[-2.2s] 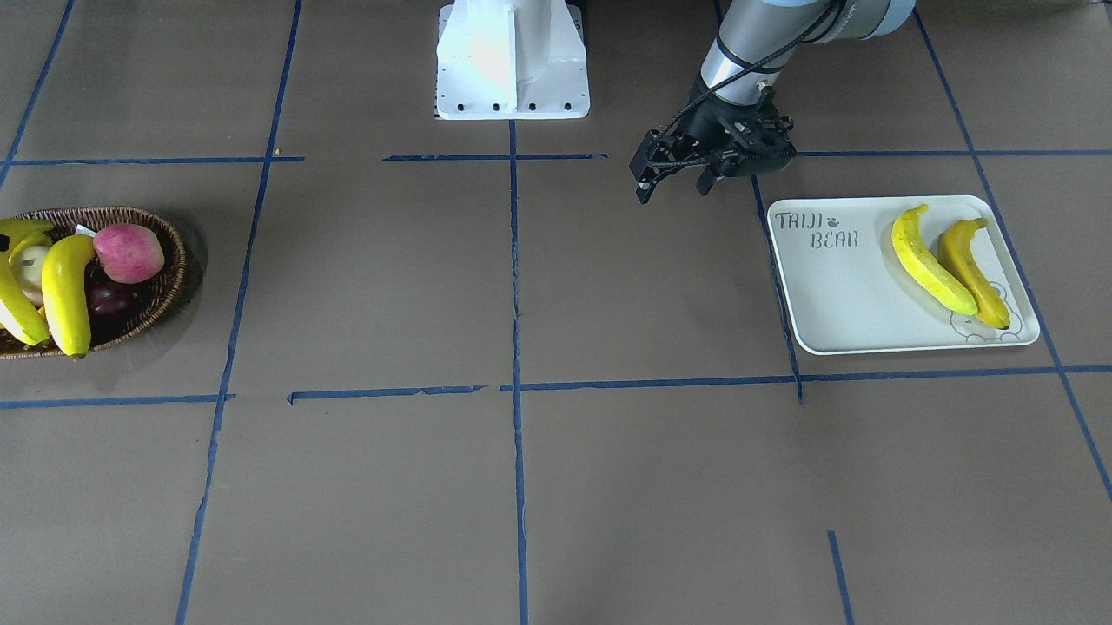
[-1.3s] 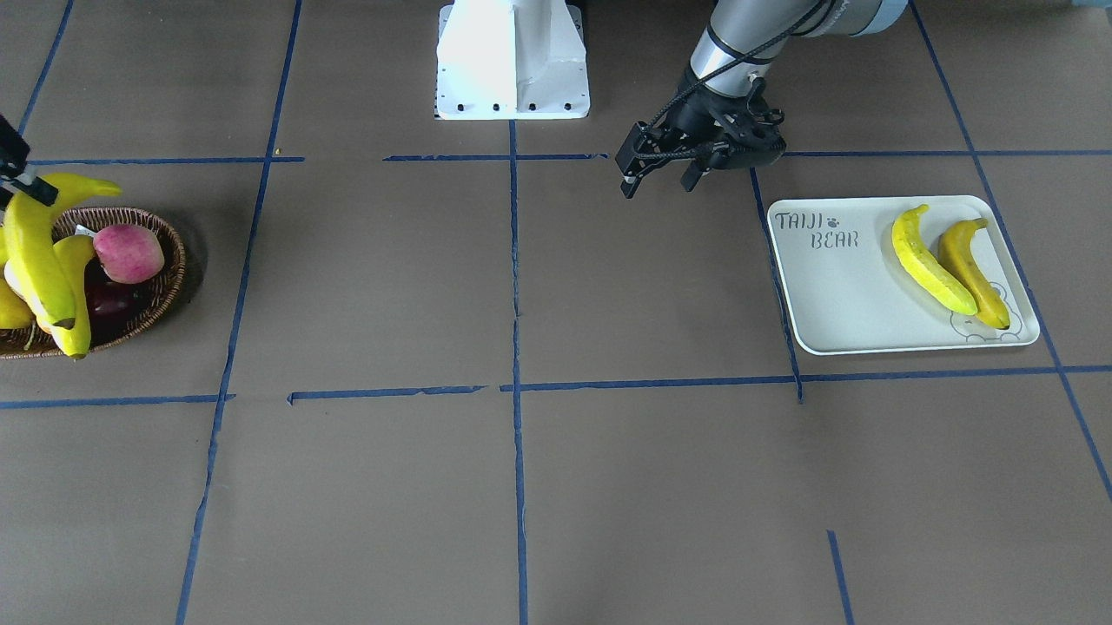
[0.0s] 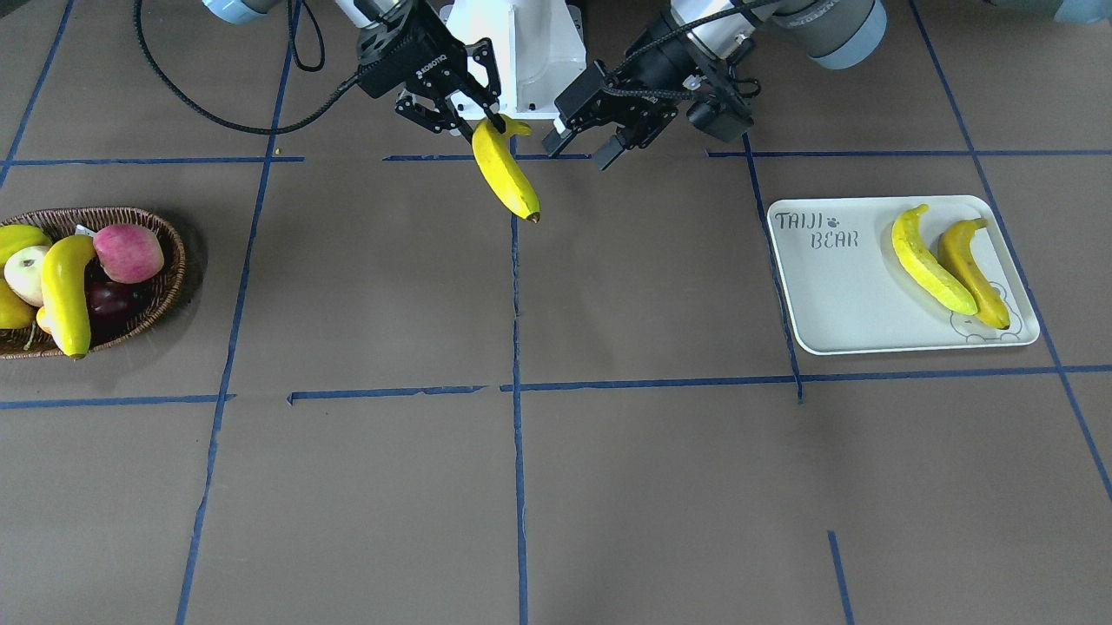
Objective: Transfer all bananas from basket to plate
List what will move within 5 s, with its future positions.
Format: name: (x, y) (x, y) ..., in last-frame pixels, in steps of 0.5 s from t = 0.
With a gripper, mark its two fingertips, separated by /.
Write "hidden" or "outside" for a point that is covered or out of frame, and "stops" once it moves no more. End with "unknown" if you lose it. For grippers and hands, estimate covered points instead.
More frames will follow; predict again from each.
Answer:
yellow banana: (502, 168) (515, 161) (517, 159) (518, 158) (548, 179) (580, 201) (732, 224) (881, 247) (884, 256) (886, 265) (888, 269)
robot's left gripper: (593, 165)/(547, 153) (554, 180)/(505, 171) (541, 181)/(492, 173) (519, 180)/(491, 176) (515, 183)/(497, 180) (579, 226)/(561, 227) (778, 280)/(758, 284) (888, 274)/(870, 282) (901, 276)/(884, 285) (906, 275)/(869, 295) (880, 278)/(833, 303)
robot's right gripper: (500, 128)/(478, 142) (512, 118)/(490, 132) (513, 116)/(491, 130) (513, 116)/(491, 130) (523, 98)/(477, 127) (519, 71)/(464, 110) (498, 72)/(442, 109) (491, 79)/(435, 115) (489, 80)/(433, 116) (482, 86)/(427, 121) (390, 133)/(333, 157)

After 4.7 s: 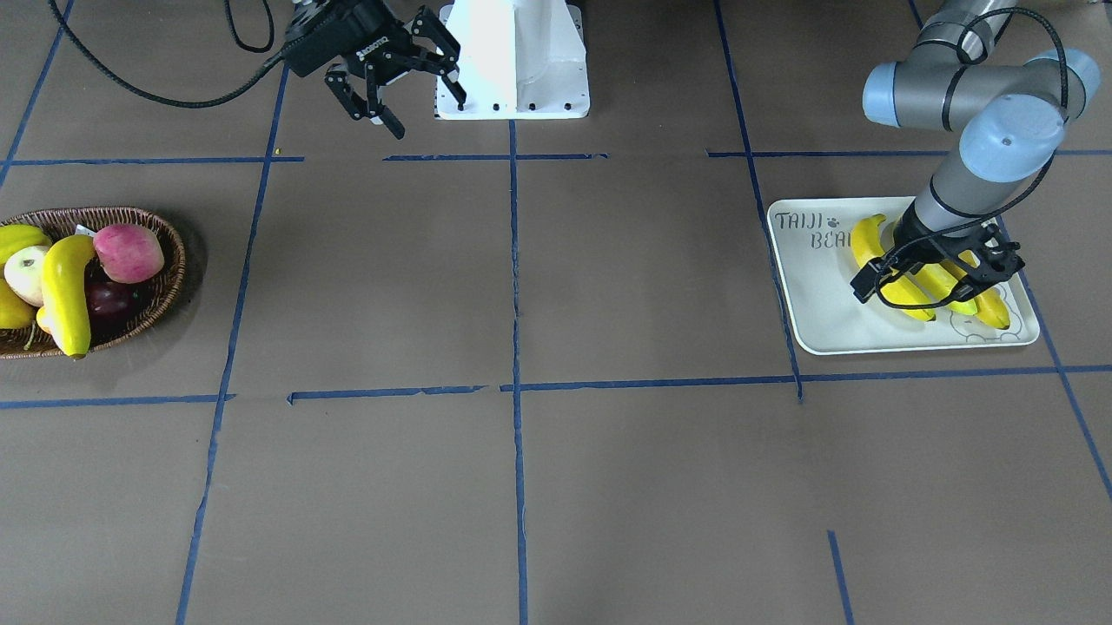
yellow banana: (66, 295) (66, 295) (66, 295) (66, 295) (64, 292) (42, 260) (20, 229) (54, 202) (214, 188) (373, 174) (458, 161)
robot's left gripper: (906, 273)/(859, 299) (836, 275)/(788, 298) (744, 246)/(693, 261) (725, 239)/(675, 254) (718, 236)/(667, 251) (717, 236)/(667, 251) (709, 229)/(659, 244) (705, 229)/(655, 243) (671, 219)/(621, 225) (609, 193)/(563, 189) (553, 173)/(504, 165)
robot's right gripper: (460, 101)/(404, 133) (302, 148)/(242, 168) (154, 200)/(89, 212) (101, 248)/(33, 252) (86, 265)/(19, 267) (81, 270)/(50, 271) (42, 237)/(10, 242) (22, 219)/outside (233, 201)/(207, 214) (429, 153)/(404, 169) (465, 118)/(441, 136)

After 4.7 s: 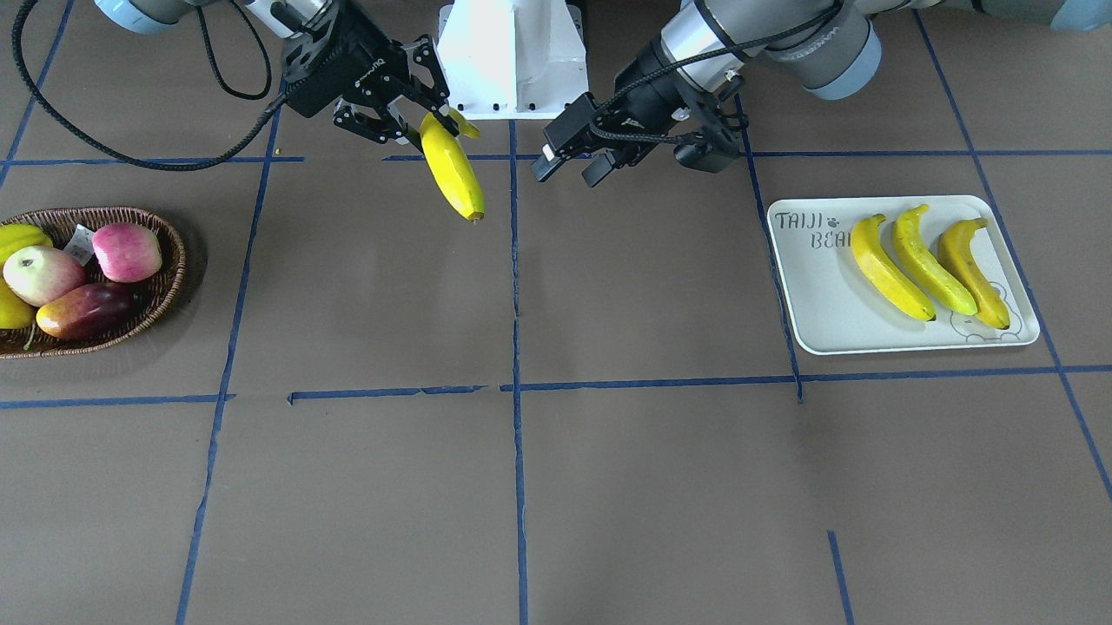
yellow banana: (450, 167) (465, 156) (481, 145) (488, 137) (532, 151) (647, 194) (763, 236) (839, 267) (826, 272) stops
robot's left gripper: (583, 183)/(537, 177) (535, 168)/(484, 158) (516, 165)/(464, 154) (494, 157)/(458, 149) (485, 157)/(466, 154) (555, 218)/(535, 220) (754, 275)/(733, 280) (854, 291)/(835, 300) (834, 287)/(818, 300) (859, 277)/(815, 303) (986, 284)/(930, 300)
robot's right gripper: (454, 132)/(430, 149) (475, 112)/(452, 130) (488, 105)/(465, 123) (490, 103)/(466, 122) (495, 91)/(457, 120) (486, 41)/(432, 90) (442, 33)/(387, 81) (377, 94)/(315, 127) (307, 137)/(234, 161) (240, 164)/(162, 182) (56, 221)/outside

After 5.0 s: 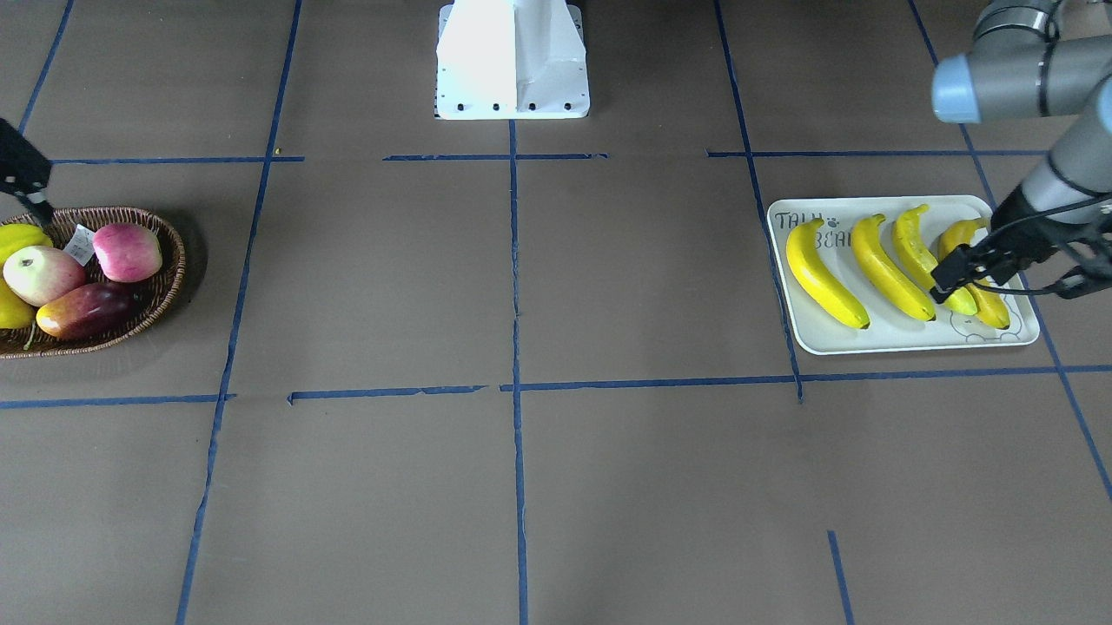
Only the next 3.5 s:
robot's left gripper: (994, 283)/(937, 299) outside/(1078, 262) outside/(1097, 233) outside outside stops
robot's right gripper: (48, 222)/outside outside outside outside outside outside stops

